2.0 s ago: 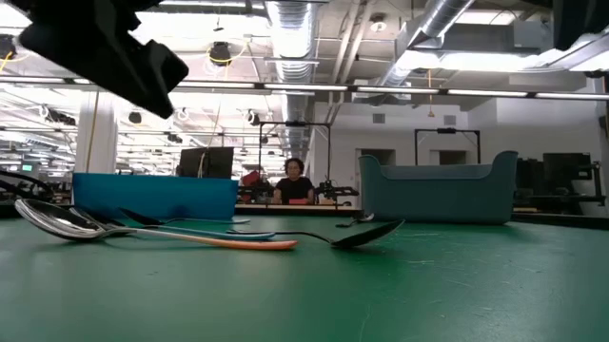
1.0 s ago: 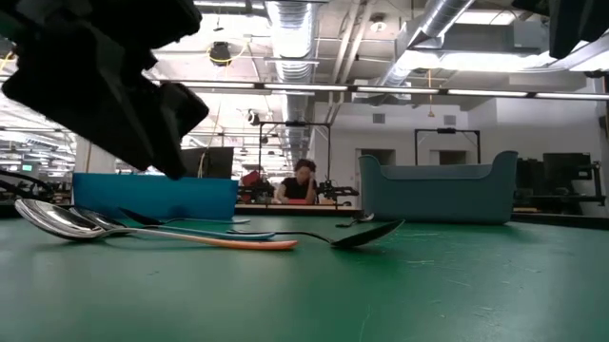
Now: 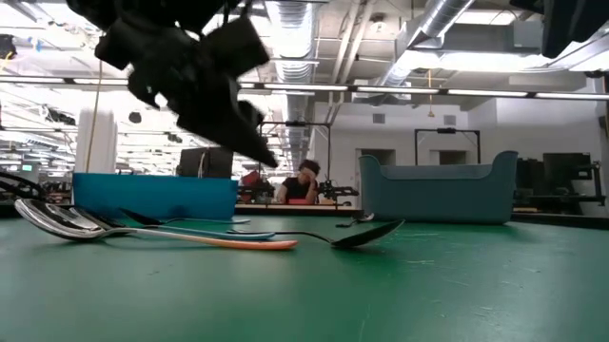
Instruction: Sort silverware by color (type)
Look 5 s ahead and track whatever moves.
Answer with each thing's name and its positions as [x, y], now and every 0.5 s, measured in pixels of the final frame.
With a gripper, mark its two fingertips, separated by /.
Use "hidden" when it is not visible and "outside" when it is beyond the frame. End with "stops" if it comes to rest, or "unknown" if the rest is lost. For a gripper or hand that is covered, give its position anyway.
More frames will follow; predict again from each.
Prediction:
robot's left gripper: [271, 168]/[265, 164] [301, 128]/[290, 125] [349, 159]/[336, 158] [344, 204]/[330, 204] [326, 190]/[320, 190] [329, 121]/[329, 115] [263, 173]/[264, 169] [205, 185]/[210, 183] [193, 212]/[199, 214] [185, 233]/[186, 234] [194, 224]/[194, 224]
robot's right gripper: [582, 44]/[554, 59] [581, 44]/[554, 59] [580, 44]/[553, 58] [580, 42]/[553, 57] [572, 42]/[547, 56] [560, 47]/[537, 60] stops

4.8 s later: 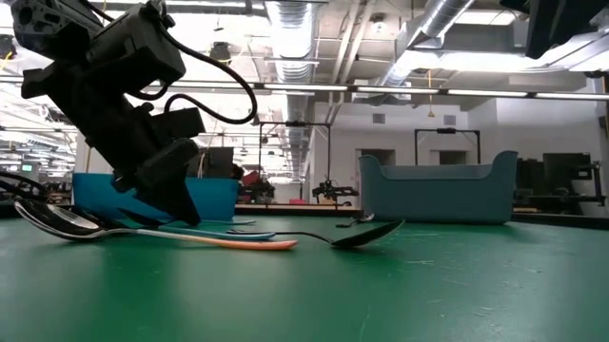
utensil with pale blue handle: [184, 219] [176, 208] hidden hidden hidden hidden hidden hidden hidden hidden hidden
robot's left gripper: [187, 233]/[187, 233] [199, 211]/[199, 211] [225, 161]/[225, 161] [251, 48]/[251, 48] outside outside outside outside outside outside outside
robot's right gripper: [560, 46]/[537, 59] [559, 46]/[536, 59] [527, 41]/[509, 53] [438, 27]/[430, 40] outside/[330, 2] outside outside outside outside outside outside

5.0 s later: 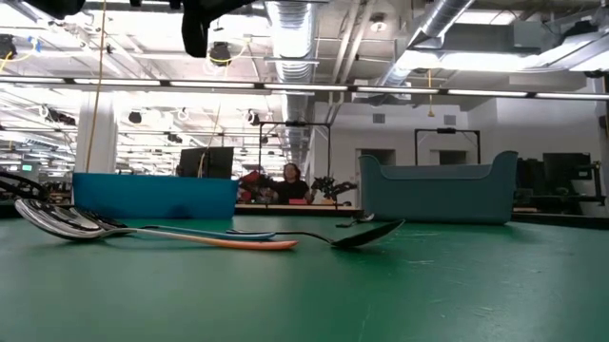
robot's left gripper: outside [262, 6]/outside [261, 24]/[263, 7] [260, 27]/[263, 10] [260, 30]/[262, 14] [259, 35]/[262, 18] [260, 26]/[261, 8] [202, 50]/[191, 30] [166, 48]/[149, 28] [171, 60]/[153, 39] [173, 59]/[154, 34]

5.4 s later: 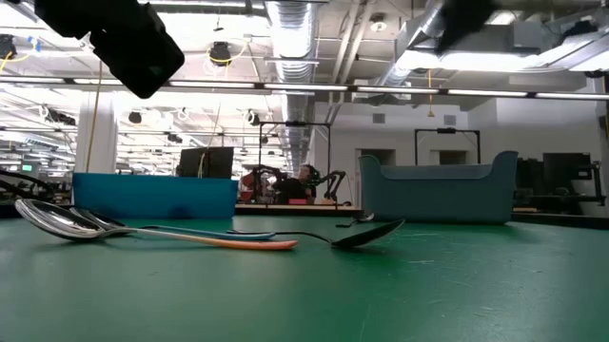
black spoon: [324, 236] [324, 236] [324, 236] [326, 236] [347, 236] [346, 232] [345, 201] [356, 111] [408, 93] [449, 87] [442, 119]
robot's left gripper: [170, 57]/[150, 31] [152, 58]/[130, 30] [69, 60]/[19, 24] [44, 60]/outside [78, 60]/[27, 29] [81, 60]/[30, 29] [79, 58]/[29, 25] [121, 51]/[86, 20] [167, 57]/[147, 30] [184, 66]/[171, 42] [187, 64]/[177, 41]
robot's right gripper: [449, 39]/[443, 56] [325, 105]/[328, 119] [294, 167]/[305, 173] [287, 213]/[304, 214] [314, 241]/[328, 239] [323, 243]/[325, 243] [322, 211]/[323, 211] [334, 103]/[334, 103] [399, 71]/[399, 71] [450, 91]/[450, 91] [431, 121]/[431, 121]

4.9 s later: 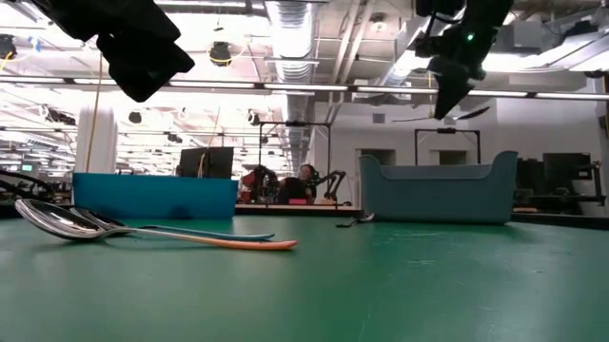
black spoon: [444, 116] [433, 133] [443, 162] [451, 175] hidden hidden hidden hidden hidden hidden hidden
robot's left gripper: [188, 64]/[177, 41] [181, 68]/[169, 45] [185, 72]/[174, 50] [184, 72]/[173, 50] [182, 73]/[170, 50] [175, 75]/[163, 53] [179, 77]/[168, 55] [188, 82]/[177, 62] [199, 80]/[190, 61] [218, 82]/[212, 65] [201, 117]/[194, 105]
robot's right gripper: [437, 116]/[437, 116] [423, 131]/[423, 131] [432, 156]/[432, 156] [438, 169]/[438, 169] [442, 188]/[442, 188] [443, 197]/[447, 196] [435, 178]/[445, 178] [407, 93]/[415, 97] outside/[467, 9] outside outside/[493, 19]

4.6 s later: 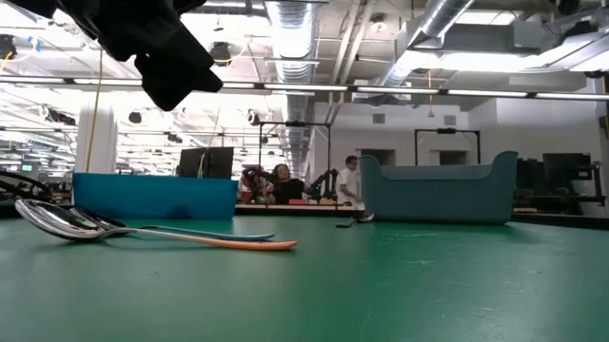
robot's left gripper: [217, 84]/[210, 66] [194, 126]/[186, 116] [189, 170]/[180, 167] [197, 174]/[188, 169] [170, 172]/[153, 166] [169, 161]/[149, 157] [181, 155]/[157, 149] [182, 179]/[150, 174] [167, 232]/[132, 236] [155, 246]/[123, 249] [139, 252]/[138, 252]
robot's right gripper: outside outside/[492, 20] outside/[492, 21] [495, 1]/[492, 22] [497, 9]/[496, 29] stops

